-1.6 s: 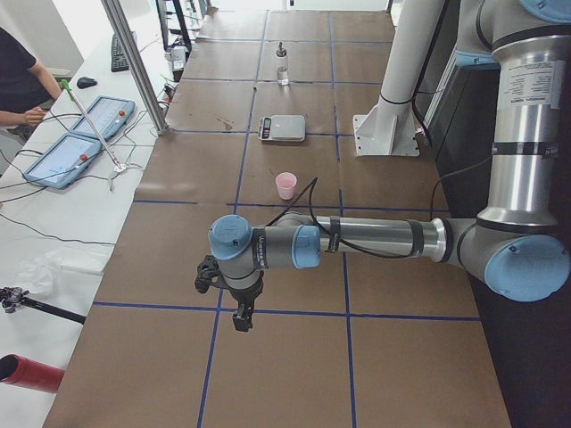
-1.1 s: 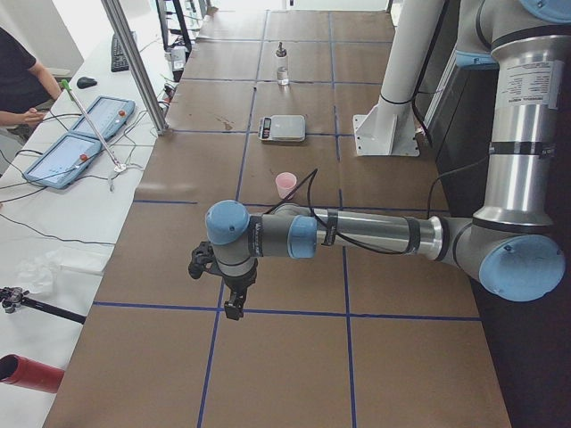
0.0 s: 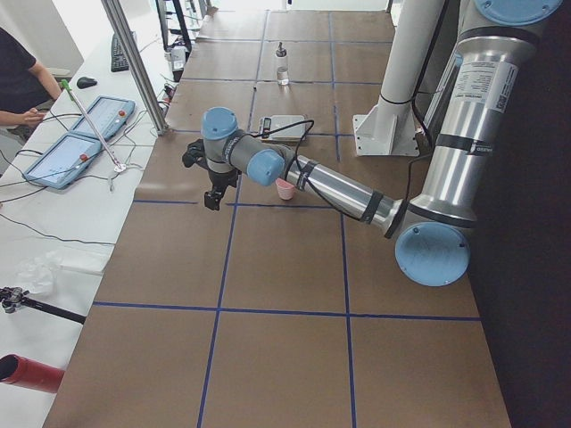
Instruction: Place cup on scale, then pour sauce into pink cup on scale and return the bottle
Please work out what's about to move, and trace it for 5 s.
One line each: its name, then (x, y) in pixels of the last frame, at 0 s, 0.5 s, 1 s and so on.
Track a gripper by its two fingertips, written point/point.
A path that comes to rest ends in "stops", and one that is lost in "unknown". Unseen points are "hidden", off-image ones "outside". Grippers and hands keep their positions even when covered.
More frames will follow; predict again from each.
pink cup: (285, 185) (285, 185) (285, 185) (285, 185) (285, 185) (285, 185) (284, 181) (281, 173) (280, 155) (280, 130) (280, 107)
robot's left gripper: (218, 209)/(234, 188) (234, 195)/(245, 176) (251, 196)/(258, 175) (277, 193)/(278, 173) (285, 195)/(284, 176) (286, 198)/(285, 179) (287, 196)/(286, 187) (286, 185)/(286, 184) (278, 148)/(278, 148) (280, 110)/(280, 109) (286, 110)/(286, 110)

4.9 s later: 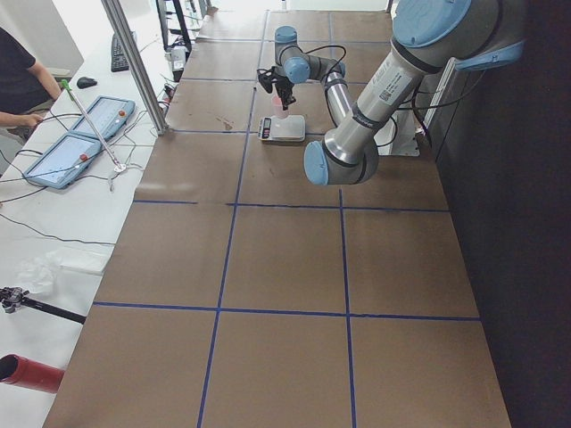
robot's left gripper: (286, 110)/(286, 109) (287, 114)/(287, 113) (289, 118)/(289, 118) (292, 121)/(288, 113) (296, 111)/(289, 96) (286, 106)/(280, 90) (272, 111)/(269, 93) (255, 134)/(257, 116) (236, 173)/(248, 156) (217, 204)/(236, 189) (212, 212)/(231, 197)
robot's right gripper: (285, 2)/outside (285, 1)/outside (285, 2)/outside (285, 1)/outside (287, 3)/outside (300, 17)/(301, 11) (305, 42)/(307, 35) (303, 58)/(304, 49) (294, 61)/(295, 51) (290, 64)/(292, 53) (289, 73)/(290, 61)

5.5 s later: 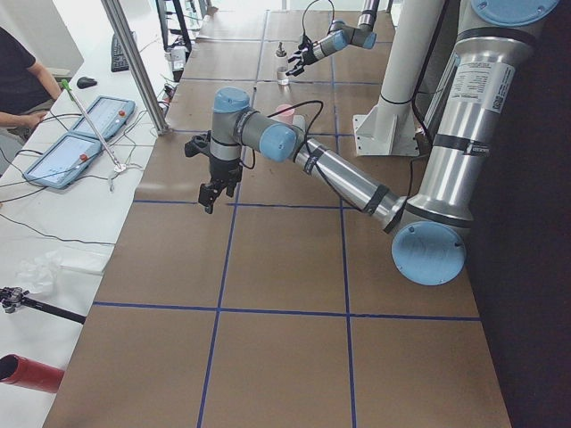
robot's left gripper: (210, 212)/(229, 197) (209, 218)/(229, 204) (209, 220)/(229, 205) (209, 218)/(229, 204) (209, 238)/(232, 223) (220, 279)/(243, 261) (225, 294)/(248, 273) (224, 295)/(246, 272) (223, 300)/(244, 276) stops
robot's right gripper: (288, 75)/(289, 63) (284, 74)/(286, 62) (281, 75)/(283, 63) (276, 71)/(278, 62) (275, 70)/(274, 60) (273, 71)/(271, 59) (274, 73)/(270, 60) (278, 79)/(273, 66) (282, 83)/(276, 72) (280, 78)/(275, 68) (279, 74)/(274, 65)

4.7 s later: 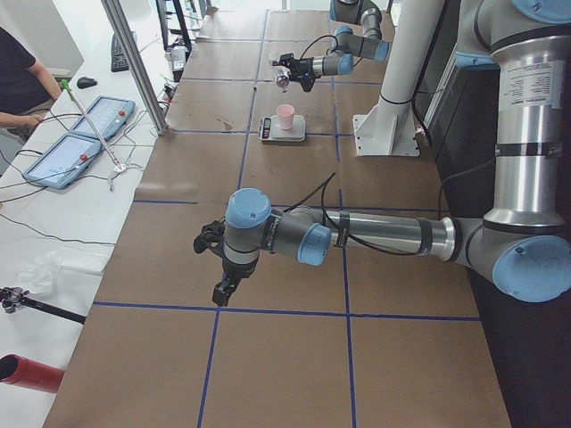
clear sauce bottle: (280, 75) (279, 73) (277, 71) (276, 69) (278, 70) (280, 72) (282, 73) (284, 71) (280, 66) (275, 61) (274, 60)
robot's left gripper: (224, 302)/(245, 277) (225, 302)/(245, 278) (225, 302)/(245, 278) (224, 301)/(245, 277) (223, 298)/(244, 274) (222, 297)/(243, 272) (221, 296)/(242, 271) (220, 295)/(241, 271) (218, 293)/(239, 269) stops

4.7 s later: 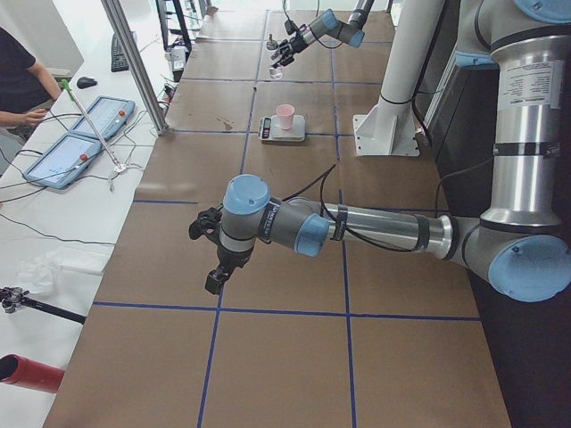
robot's right gripper: (275, 68)/(273, 60) (277, 70)/(275, 63) (276, 71)/(275, 64) (277, 72)/(276, 64) (278, 73)/(277, 66) (280, 74)/(278, 63) (285, 75)/(283, 64) (290, 75)/(288, 64) (302, 72)/(300, 61) (318, 66)/(316, 53) (306, 45)/(307, 34)

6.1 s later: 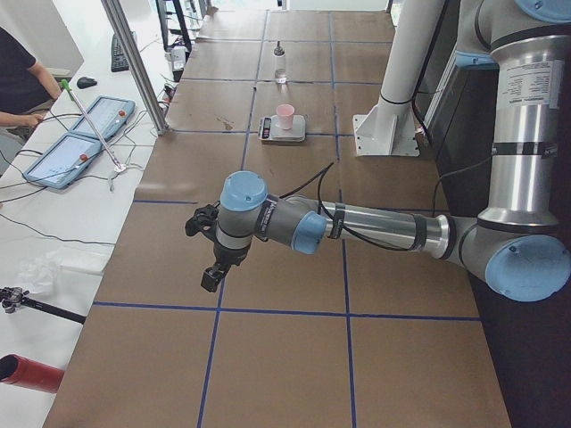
robot's left gripper: (213, 289)/(235, 265) (221, 299)/(242, 274) (230, 312)/(250, 286) (236, 322)/(254, 294) (239, 325)/(254, 295) (240, 322)/(249, 289) (240, 317)/(247, 285) (235, 310)/(244, 278) stops

